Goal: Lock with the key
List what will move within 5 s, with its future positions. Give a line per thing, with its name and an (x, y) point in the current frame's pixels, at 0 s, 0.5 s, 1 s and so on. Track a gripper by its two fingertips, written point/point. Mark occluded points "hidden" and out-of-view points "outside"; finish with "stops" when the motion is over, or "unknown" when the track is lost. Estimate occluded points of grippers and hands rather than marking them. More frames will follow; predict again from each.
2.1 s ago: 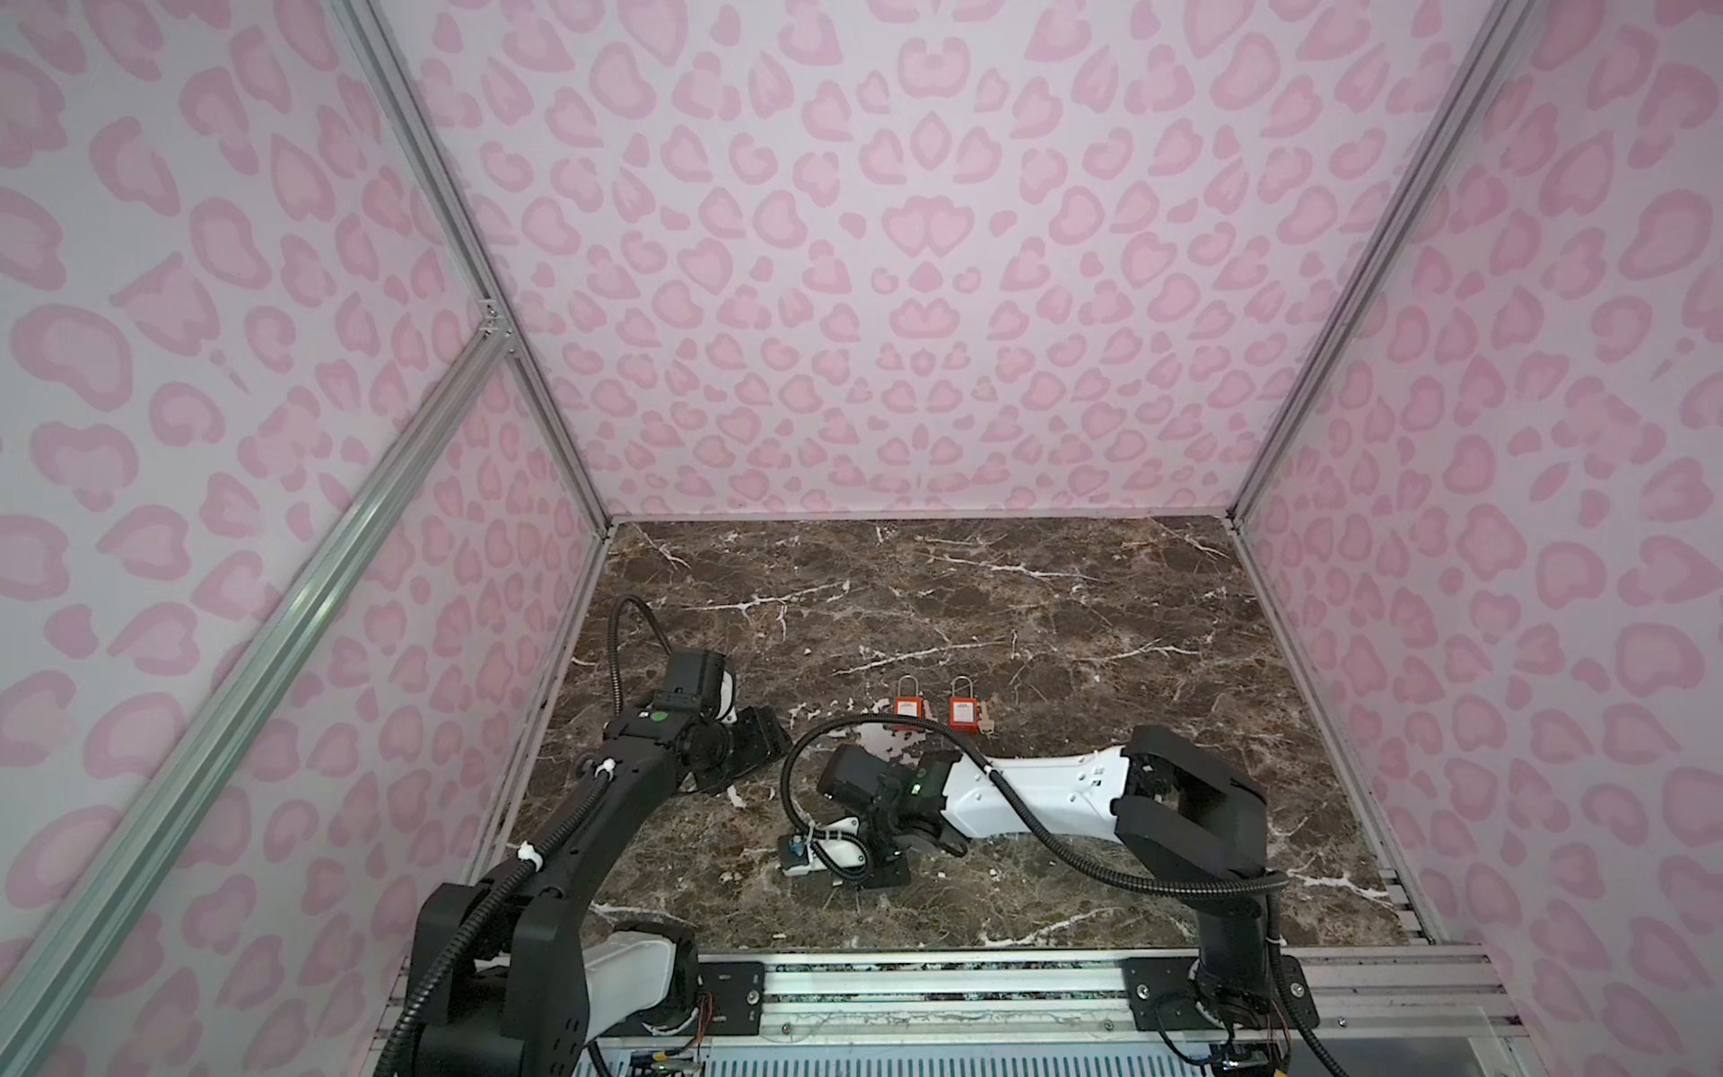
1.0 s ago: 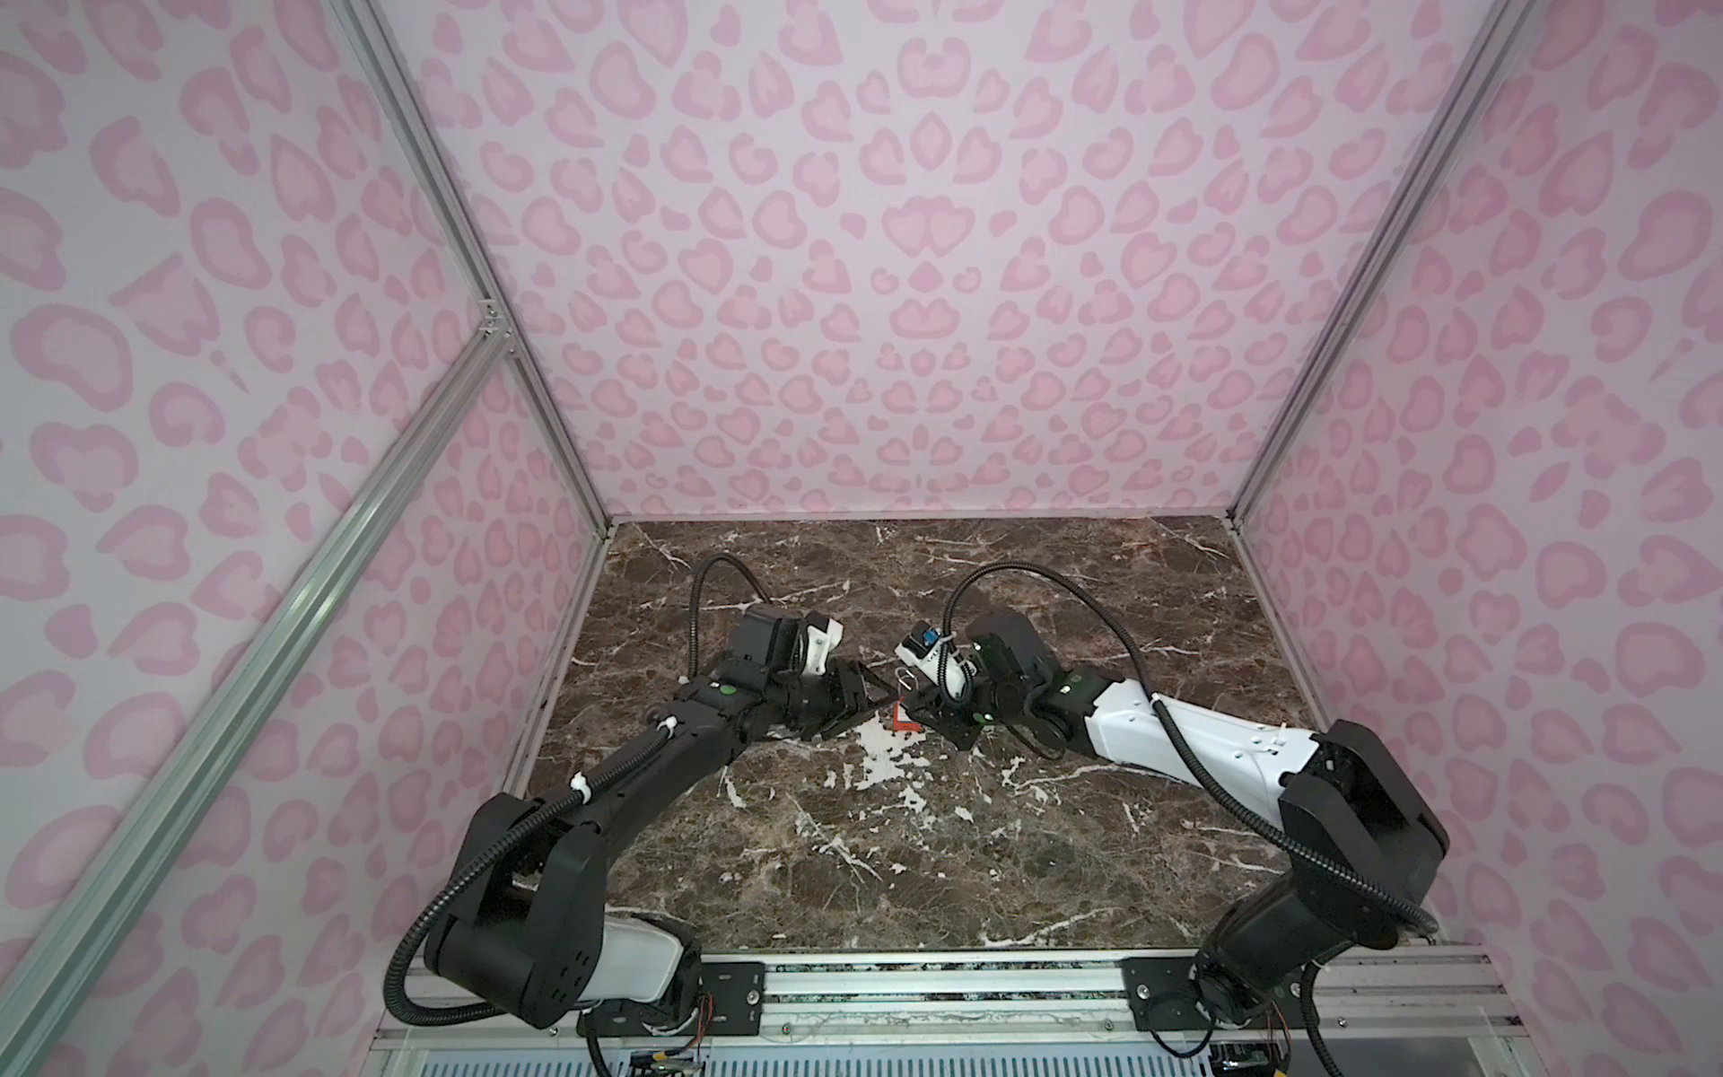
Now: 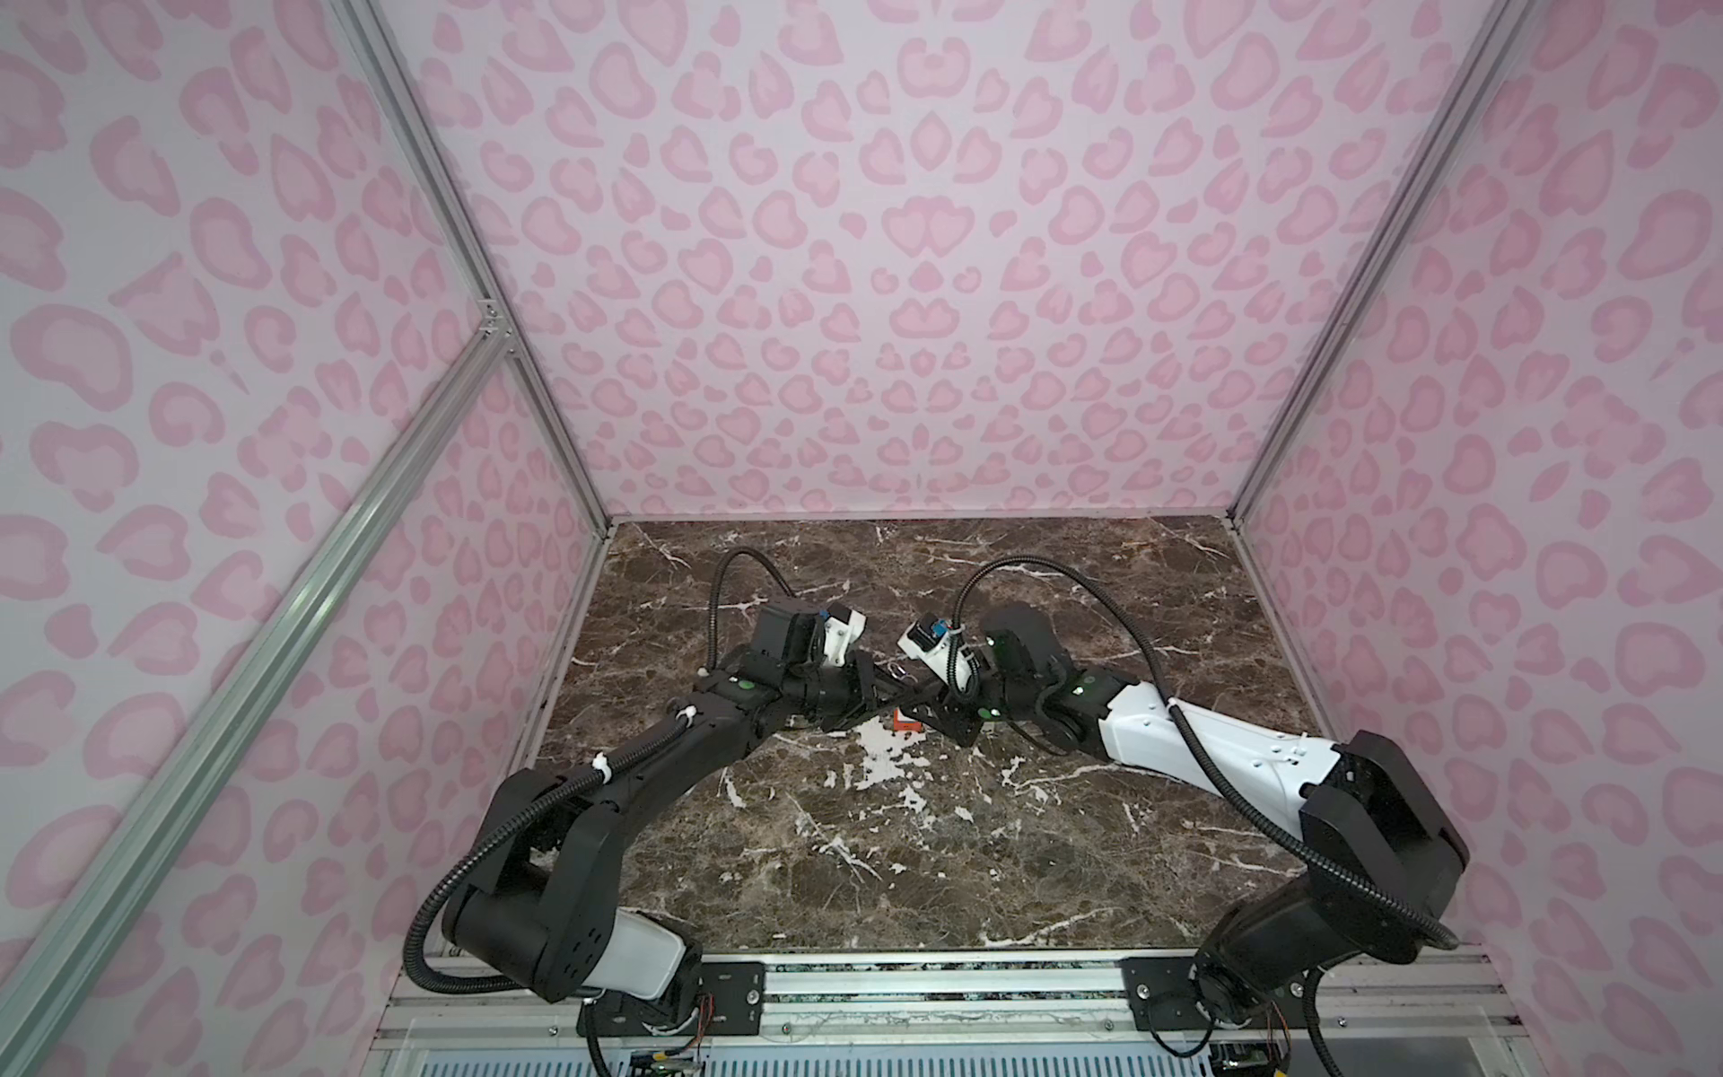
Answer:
dark grey padlock: (896, 676) (896, 676) (864, 624) (848, 601) (844, 584) (843, 576) (845, 576) (880, 576) (888, 627) stops
small metal key: hidden hidden (918, 617) (896, 603) (874, 596) (864, 592) (867, 592) (905, 590) (915, 633) (914, 624) (913, 616)
robot's left gripper: (906, 697)/(910, 694) (904, 688)/(908, 685) (867, 630)/(871, 628) (846, 589)/(849, 587) (849, 581)/(851, 579) (849, 583)/(852, 582) (845, 587)/(852, 583) (827, 590)/(843, 581) (838, 589)/(853, 579) (855, 601)/(869, 592) (857, 604)/(871, 595)
robot's right gripper: (902, 708)/(911, 694) (905, 704)/(921, 679) (921, 624)/(937, 617) (896, 573)/(893, 578) (869, 584)/(865, 587) (859, 587)/(856, 589) (864, 583)/(863, 584) (896, 583)/(896, 583) (902, 632)/(902, 632) stops

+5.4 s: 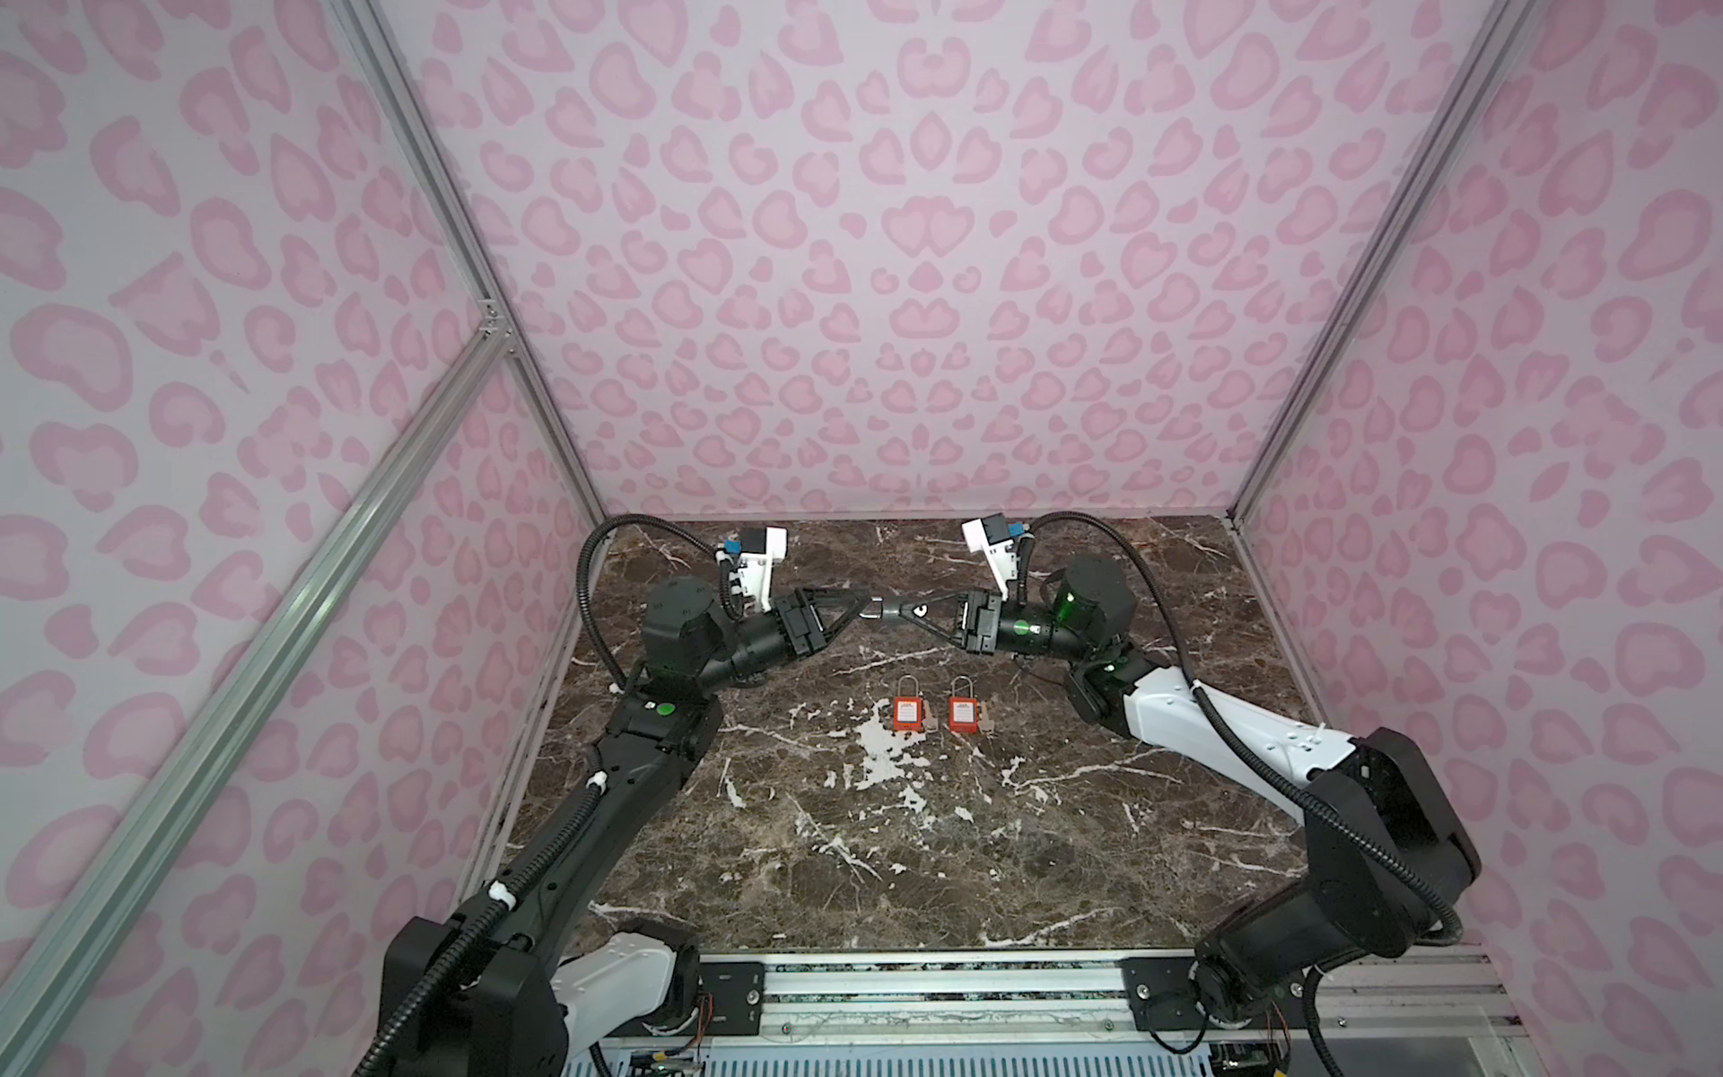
dark grey padlock: (883, 609) (883, 605) (883, 601) (885, 592) (894, 592) (891, 602) (887, 601) (886, 602) (886, 606) (888, 608) (939, 642)
small metal key: (913, 609) (913, 605) (913, 601) (915, 594) (922, 595) (921, 602) (916, 601) (915, 604) (918, 606) (955, 600) (1005, 607)
robot's left gripper: (859, 604)/(869, 597) (863, 602)/(865, 601) (865, 599)/(865, 598) (873, 589)/(874, 589) (885, 576)/(886, 576) (869, 597)/(870, 596) (868, 596)/(869, 596) (868, 597)/(868, 597) (868, 600)/(868, 599) (867, 598)/(868, 598) (915, 630)/(917, 629)
robot's right gripper: (902, 609)/(902, 609) (904, 604)/(904, 604) (902, 599)/(902, 599) (899, 591)/(899, 592) (901, 582)/(901, 582) (933, 595)/(930, 596) (927, 595)/(924, 596) (914, 598)/(914, 598) (927, 604)/(927, 604) (955, 599)/(955, 599) (1010, 607)/(1010, 607)

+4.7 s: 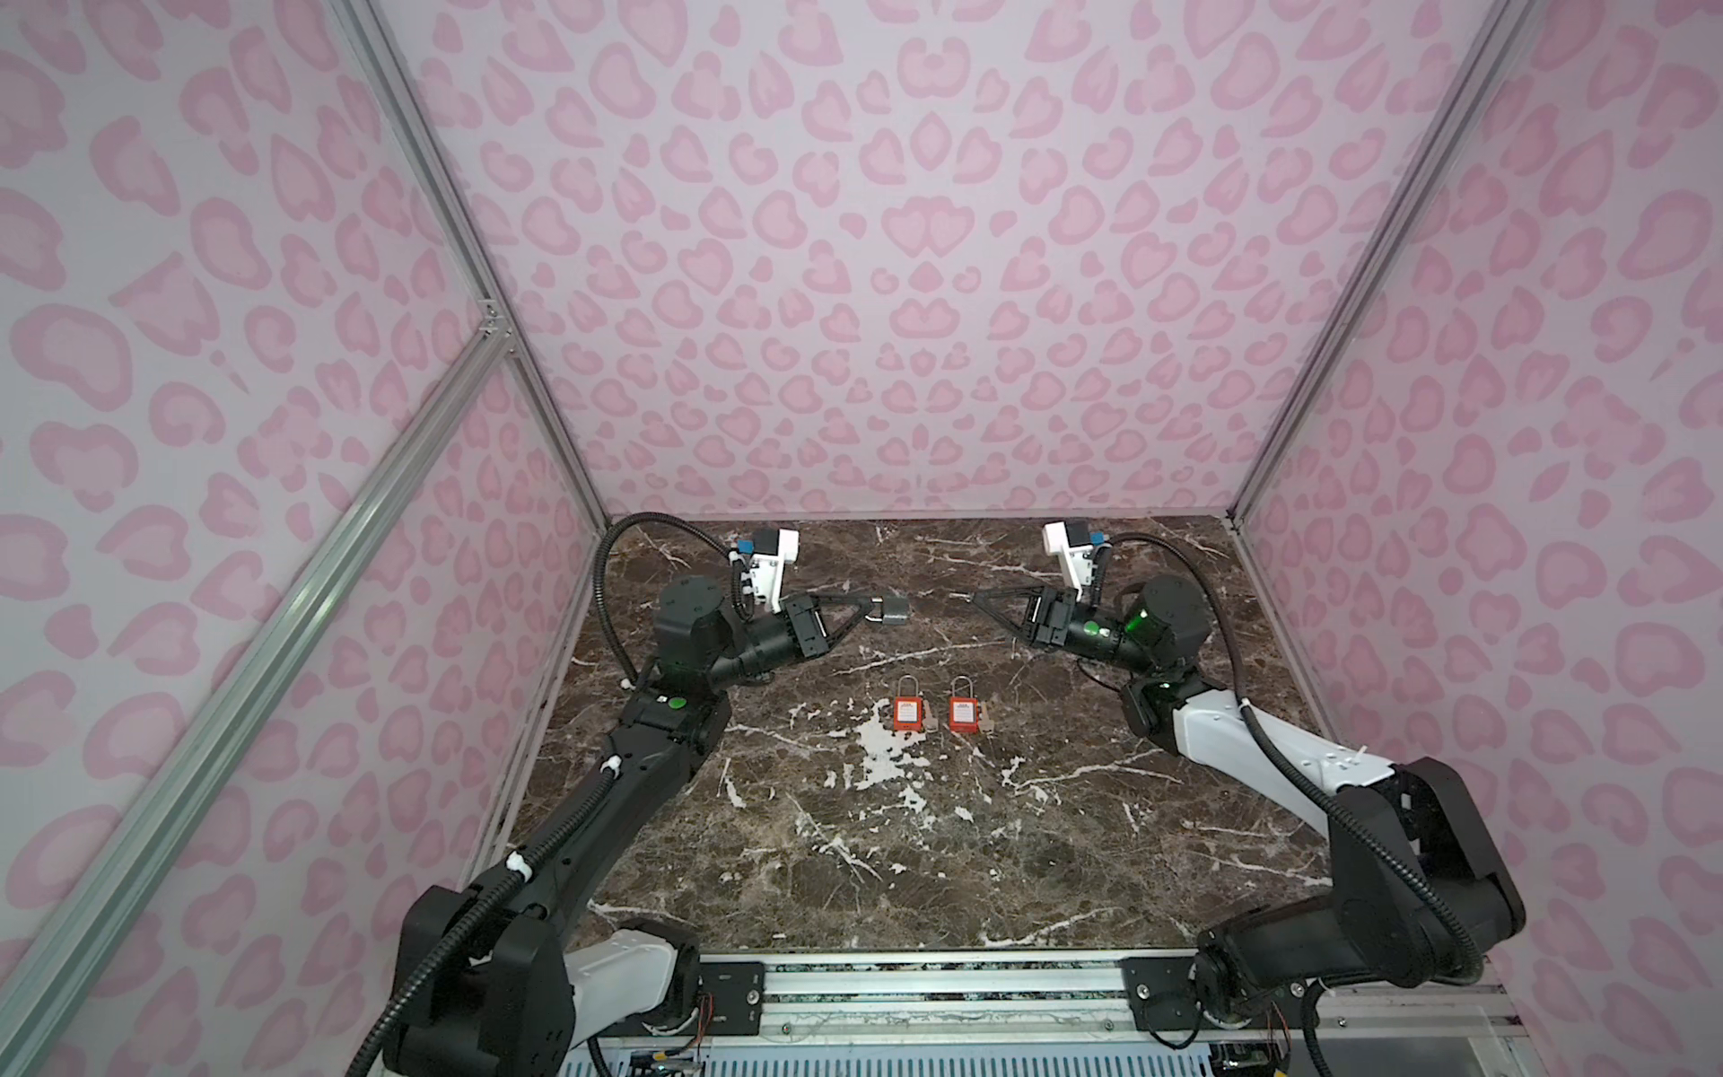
dark grey padlock: (888, 609) (972, 665) (1016, 715) (1023, 722) (1023, 724) (1023, 724) (1023, 724) (1023, 724) hidden hidden hidden
small metal key: (969, 598) (1028, 614) (1076, 628) (1088, 636) (1090, 638) (1090, 638) (1093, 641) (1108, 643) (1123, 641) stops
robot's left gripper: (871, 605)/(872, 604) (962, 658)/(964, 657) (1013, 708)/(1015, 708) (1018, 716)/(1020, 716) (1018, 714)/(1022, 714) (1014, 712)/(1026, 712) (1022, 703)/(1035, 704) (1007, 690)/(1033, 696) (1010, 701)/(1045, 726) (1001, 709)/(1035, 741) (1001, 711)/(1034, 744)
robot's right gripper: (976, 596)/(976, 596) (1033, 615)/(1033, 615) (1089, 629)/(1089, 630) (1098, 636)/(1098, 636) (1099, 638)/(1099, 638) (1097, 639)/(1098, 639) (1099, 644)/(1099, 644) (1116, 642)/(1116, 642) (1131, 639)/(1131, 639) stops

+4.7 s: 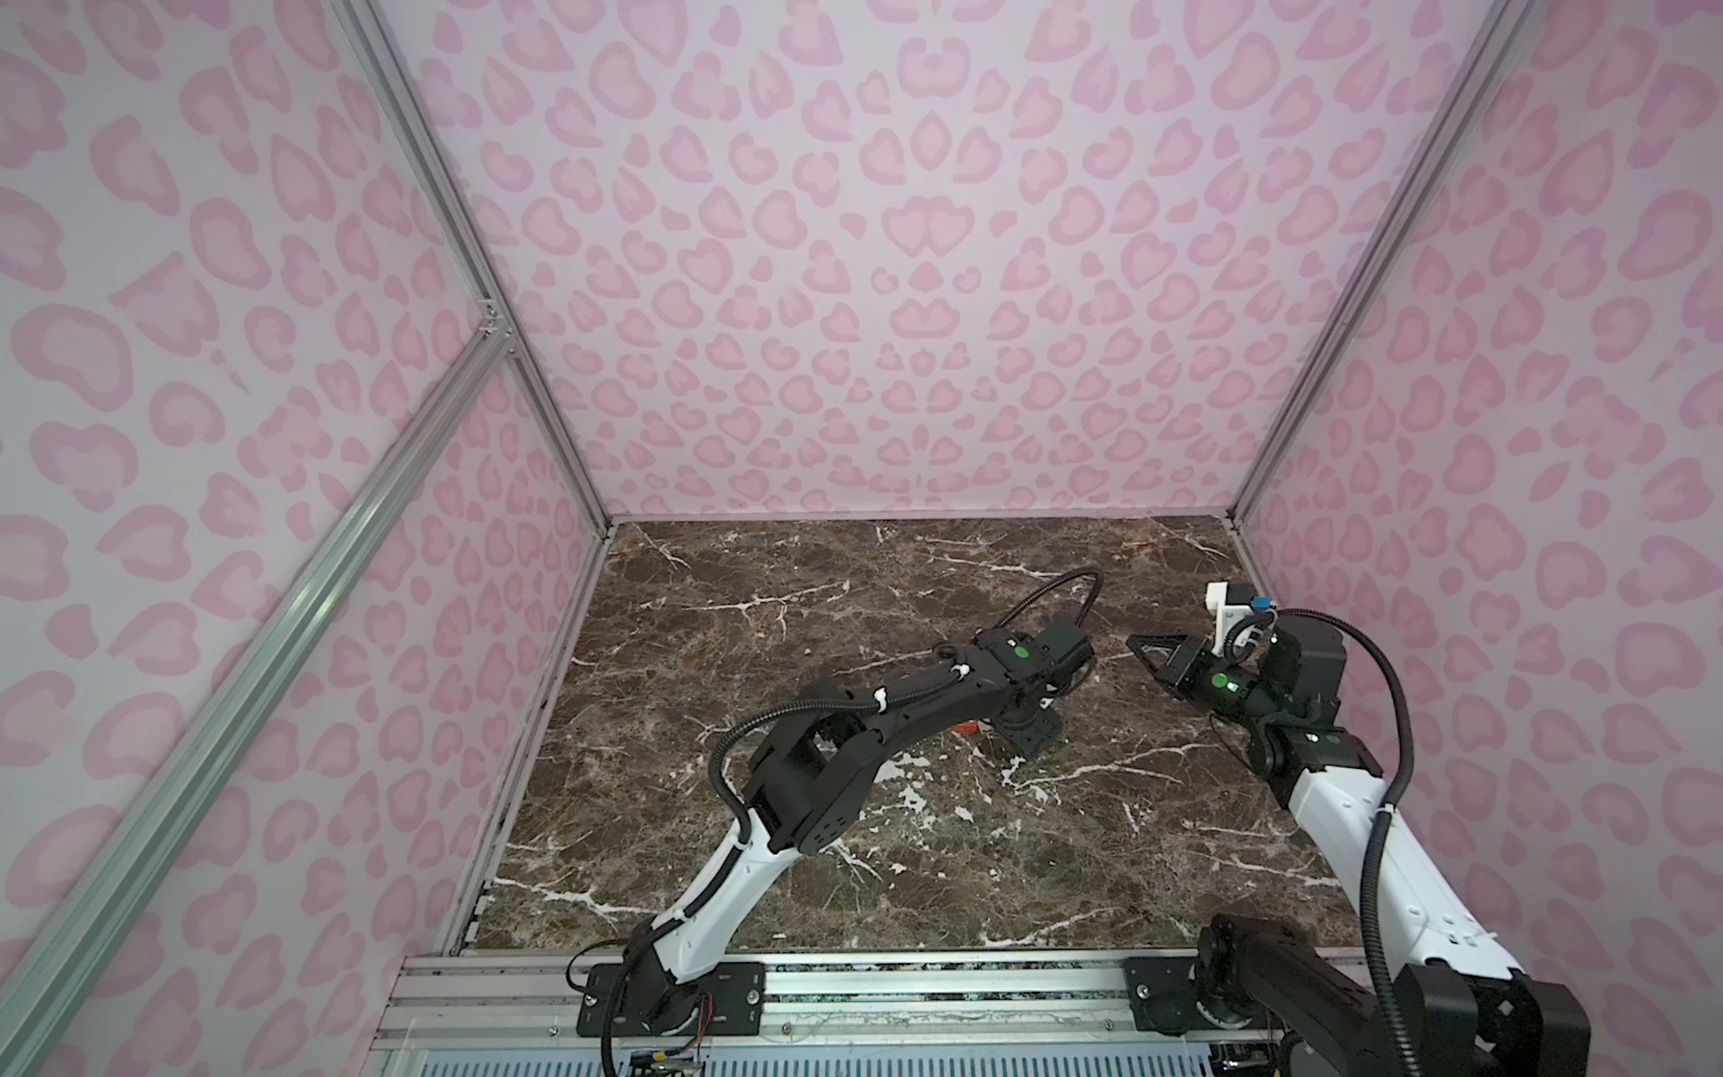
small metal key: (1123, 641) (1123, 641) (1123, 641) (1123, 641) (1119, 644) (1109, 674) (1081, 708) (1062, 717) (1050, 719) stops
robot's left gripper: (1000, 709)/(1033, 741) (1000, 712)/(1033, 746) (994, 707)/(1026, 741) (992, 706)/(1023, 740) (992, 706)/(1024, 740) (991, 683)/(1027, 718) (950, 675)/(991, 705) (933, 683)/(976, 709) stops
robot's right gripper: (1130, 639)/(1130, 639) (1129, 640)/(1129, 640) (1128, 641)/(1128, 641) (1128, 641)/(1128, 641) (1128, 642)/(1128, 642) (1121, 670)/(1121, 670) (1083, 714)/(1083, 714) (1067, 721)/(1067, 721) (1056, 715)/(1057, 715) (1054, 717)/(1056, 720) (1051, 713)/(1065, 728)

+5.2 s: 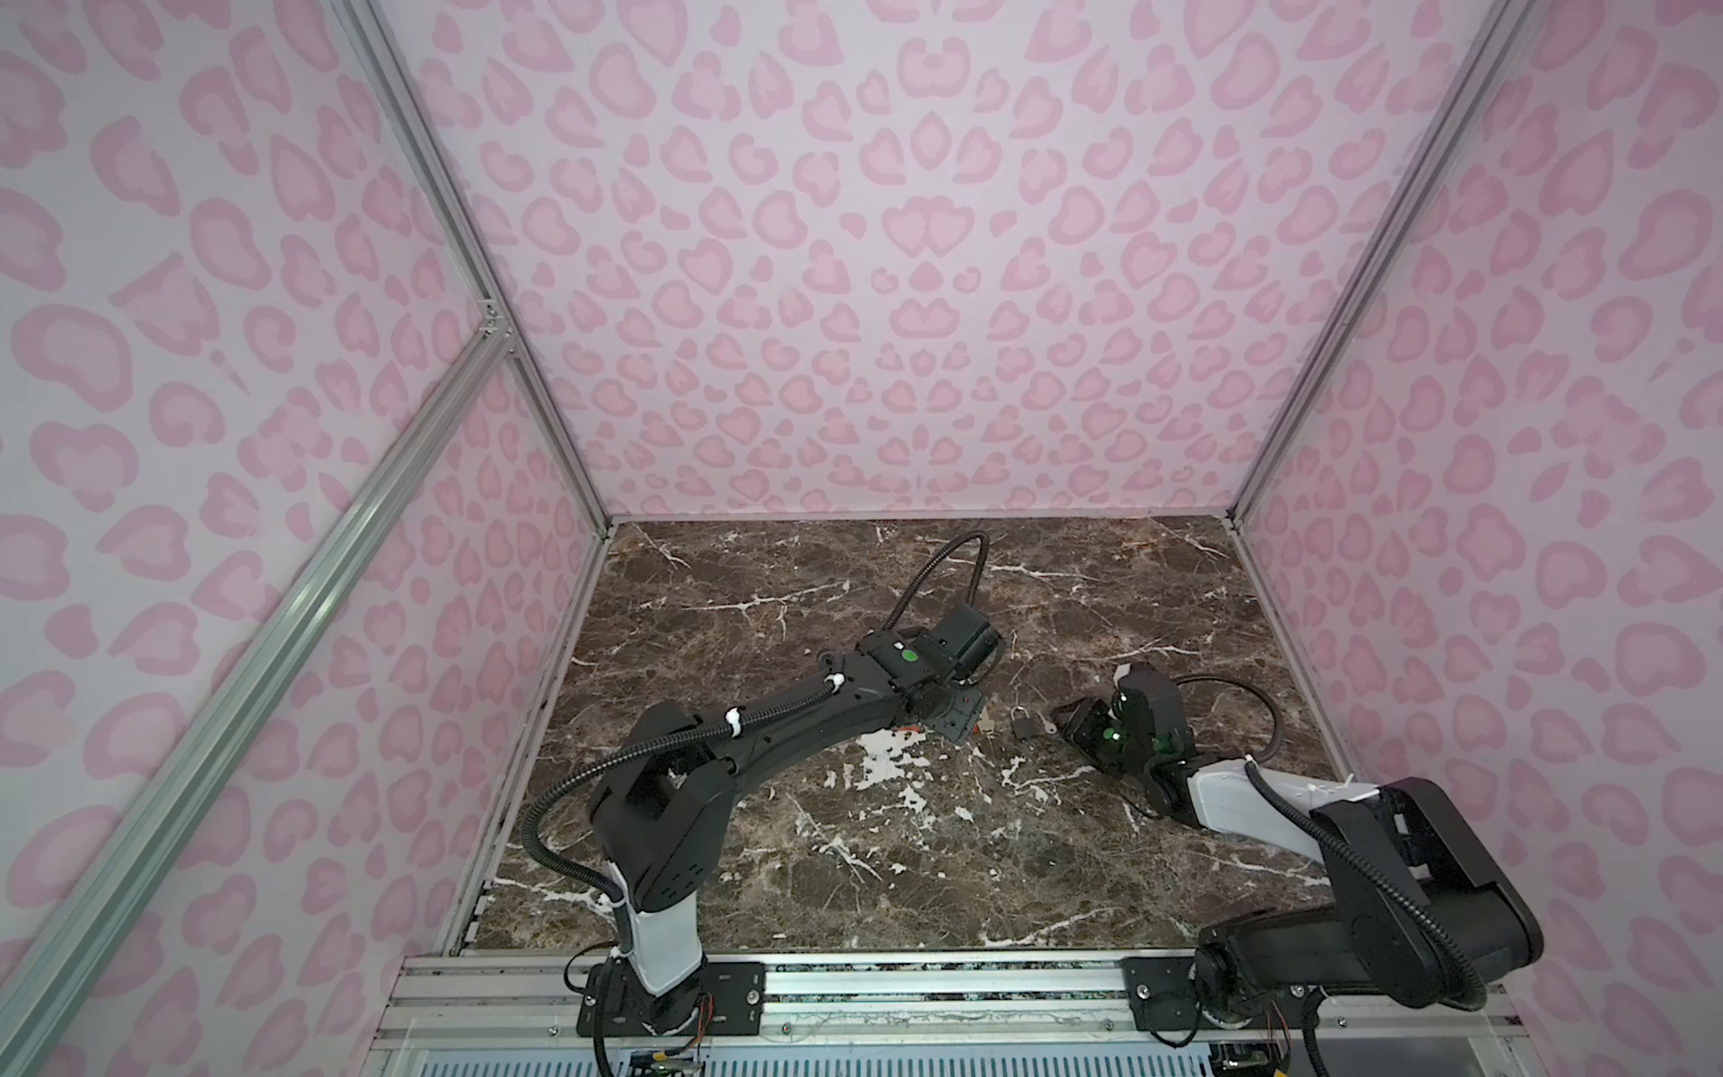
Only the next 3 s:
robot's left gripper: (921, 688)/(964, 714) (921, 688)/(964, 713) (919, 686)/(963, 711) (846, 663)/(912, 682) (706, 648)/(781, 645) (628, 687)/(700, 667) (656, 683)/(722, 673)
robot's right gripper: (1054, 714)/(1070, 728) (1042, 712)/(1056, 725) (1044, 711)/(1058, 725) (1088, 671)/(1129, 705) (1170, 687)/(1235, 714) (1185, 676)/(1254, 703) (1176, 665)/(1244, 688)

